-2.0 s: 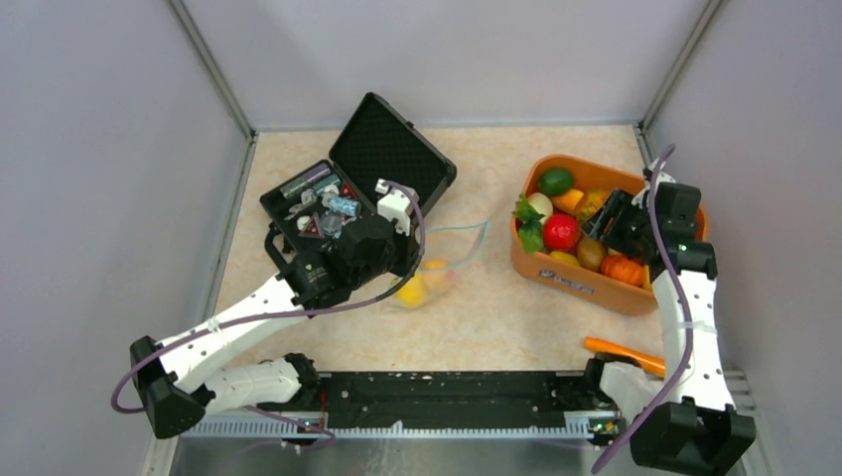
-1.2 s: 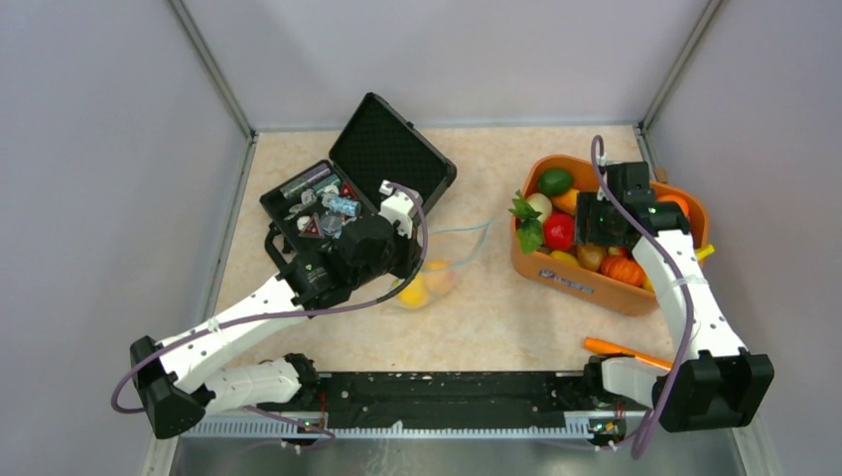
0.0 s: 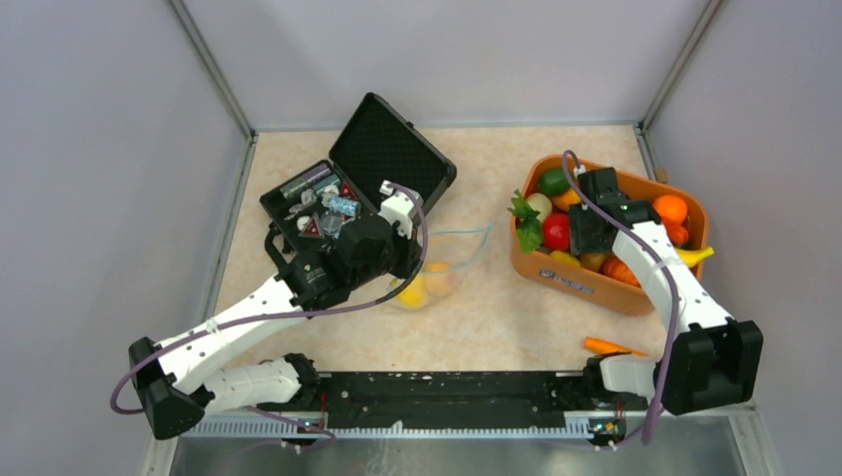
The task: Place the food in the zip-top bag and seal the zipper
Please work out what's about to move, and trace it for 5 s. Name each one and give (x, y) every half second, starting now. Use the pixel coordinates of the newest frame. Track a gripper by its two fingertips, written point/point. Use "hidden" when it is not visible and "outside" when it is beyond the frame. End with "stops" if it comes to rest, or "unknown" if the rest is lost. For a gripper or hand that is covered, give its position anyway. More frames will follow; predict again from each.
clear zip-top bag: (438, 266) (438, 266) (444, 267) (444, 269) (443, 270) (440, 268) (433, 263) (453, 271) (449, 277) stops
brown kiwi: (592, 254) (599, 208) (533, 202) (467, 228) (459, 235) (456, 269) (442, 274) (470, 284) (464, 289) (461, 294) (457, 295)
yellow lemon: (412, 292) (413, 293) (419, 295) (421, 295) (421, 295) (412, 288) (395, 278) (426, 291) (423, 302) (421, 300) (417, 295)
yellow-orange peach: (439, 277) (439, 277) (445, 280) (448, 281) (449, 281) (442, 274) (428, 269) (458, 279) (457, 281) stops
robot's right gripper: (582, 250)/(605, 248) (579, 227)/(602, 229) (531, 203)/(546, 202) (457, 235)/(469, 226) (457, 240)/(470, 230) (456, 243)/(474, 228) (489, 223)/(514, 214) (569, 207)/(603, 214) (569, 205)/(603, 215) (548, 172)/(576, 186) (550, 171)/(578, 184)

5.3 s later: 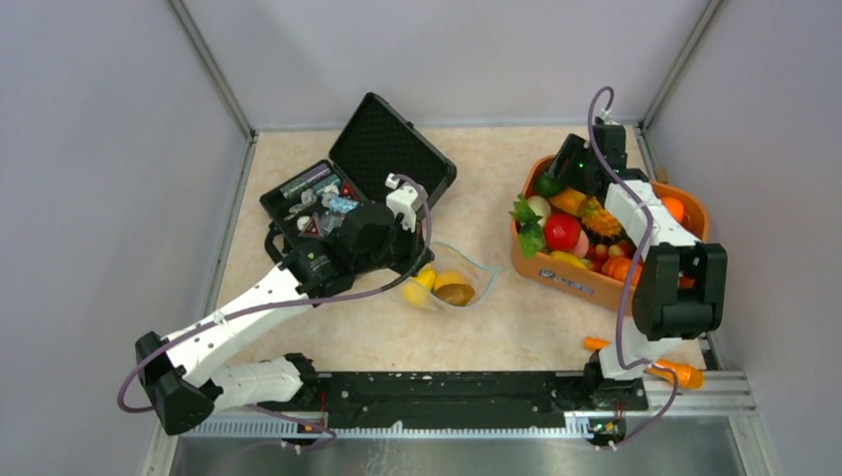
clear zip-top bag: (446, 277) (446, 277) (447, 277) (444, 273) (441, 269) (435, 263) (430, 260) (427, 257) stops
brown kiwi: (455, 295) (455, 295) (457, 293) (457, 289) (457, 284) (453, 277) (448, 274) (445, 271) (447, 271) (441, 263) (433, 262)
green avocado: (551, 183) (554, 183) (563, 193) (517, 215) (470, 238) (450, 247) (435, 251) (423, 255) (426, 257) (418, 259) (410, 262)
yellow-orange peach: (450, 284) (450, 284) (451, 284) (449, 280) (447, 276) (443, 269) (443, 264) (444, 259) (446, 260) (437, 251) (424, 244)
robot's left gripper: (433, 256)/(433, 256) (433, 258)/(433, 258) (435, 259)/(435, 259) (436, 255)/(436, 255) (435, 247)/(435, 247) (429, 239)/(429, 239) (423, 235)/(423, 235) (417, 234)/(417, 234) (420, 235)/(420, 235) (419, 239)/(419, 239) (421, 244)/(421, 244)
robot's right gripper: (547, 172)/(567, 181) (551, 171)/(572, 180) (565, 179)/(587, 187) (538, 181)/(556, 184) (461, 230)/(477, 216) (445, 246)/(465, 230) (436, 243)/(463, 222) (466, 235)/(495, 225) (464, 250)/(480, 247) (457, 211)/(457, 211) (457, 207)/(458, 207)

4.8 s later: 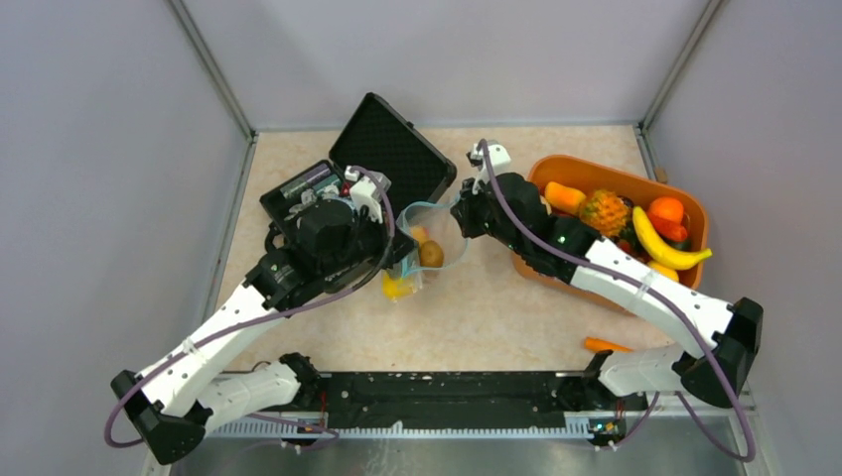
clear zip-top bag: (425, 247) (429, 266) stops
brown kiwi: (430, 255) (439, 277) stops
red tomato: hidden (563, 233) (563, 233) (563, 233) (563, 233) (561, 233) (564, 229) (568, 209) (539, 209) (492, 227) (460, 240)
yellow lemon: (396, 285) (408, 298) (410, 302) (410, 302) (409, 301) (402, 292) stops
yellow-orange peach: (418, 238) (437, 258) stops
robot's right gripper: (453, 207)/(453, 207) (451, 224)/(476, 216) (522, 190)/(560, 184) (597, 194)/(633, 207) (553, 223)/(582, 235) (544, 221)/(575, 233) (553, 220)/(579, 229) (560, 199)/(586, 207) (536, 203)/(555, 201) (476, 236)/(492, 223) (447, 246)/(470, 232)

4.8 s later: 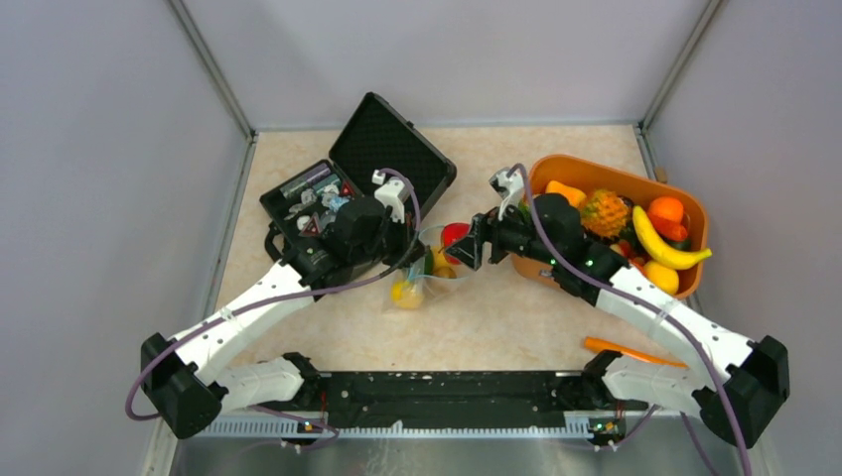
yellow lemon: (407, 293) (409, 296) (409, 295) (408, 293) (403, 290) (399, 292) (416, 295) (427, 296) (419, 293) (409, 289) (407, 290)
robot's right gripper: (448, 247)/(469, 232) (448, 241)/(473, 228) (448, 238)/(476, 222) (452, 234)/(480, 221) (473, 253)/(489, 251) (471, 237)/(471, 237) (461, 225)/(461, 225) (477, 232)/(507, 224) (618, 180)/(660, 196) (637, 193)/(675, 211) (631, 214)/(643, 219)

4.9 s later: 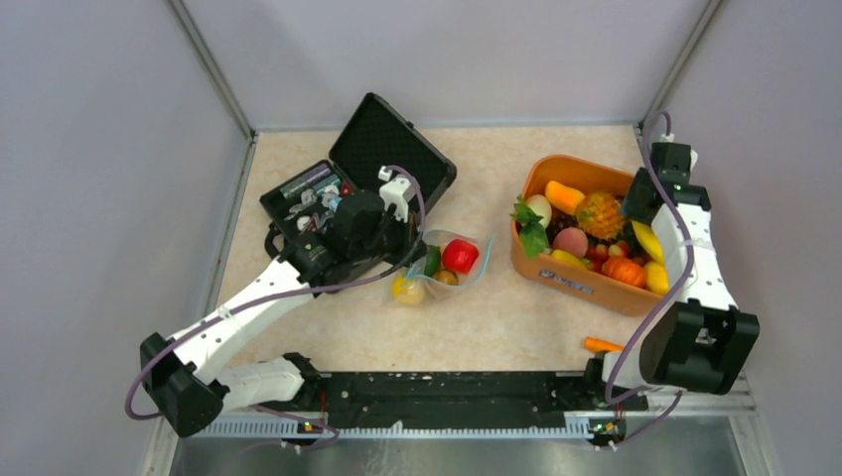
red chili pepper: hidden hidden (620, 216) (622, 216) (623, 216) (621, 218) (625, 217) (585, 199) (503, 219) (464, 244) (458, 251)
orange plastic basket: (609, 234) (597, 231) stops
yellow banana bunch: (662, 247) (627, 241) (610, 236) stops
small toy pineapple: (600, 214) (567, 200) (557, 198) stops
robot's right gripper: (632, 215)/(650, 222) (571, 188)/(584, 192) (575, 180)/(609, 189) (602, 194)/(630, 201) (597, 193)/(623, 195) (597, 197)/(608, 197) (626, 171)/(632, 171) (614, 144)/(620, 145) (497, 196)/(499, 193) (453, 226)/(456, 222) (448, 226)/(451, 222)

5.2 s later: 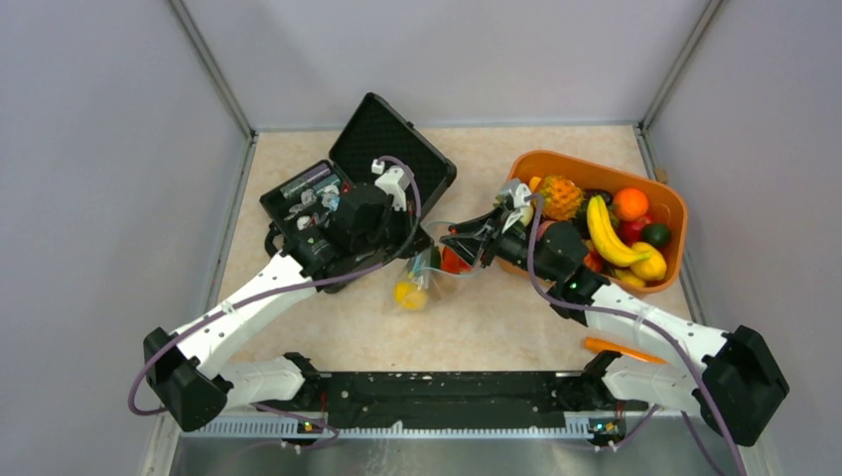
red chili pepper: (455, 254) (459, 260) (463, 261) (460, 262) (459, 264) (455, 262) (444, 260) (435, 263) stops
yellow lemon: (410, 295) (396, 290) (397, 289) (397, 289) (394, 287) (397, 289) (400, 289) (403, 292) (402, 286) (400, 295) (400, 295)
robot's right gripper: (441, 236)/(448, 227) (447, 231)/(459, 219) (479, 231)/(491, 226) (470, 250)/(483, 245) (475, 257)/(480, 254) (476, 247)/(479, 245) (454, 252)/(457, 251) (445, 254)/(447, 253) (443, 261)/(446, 259) (458, 242)/(472, 233) (540, 187)/(579, 187)

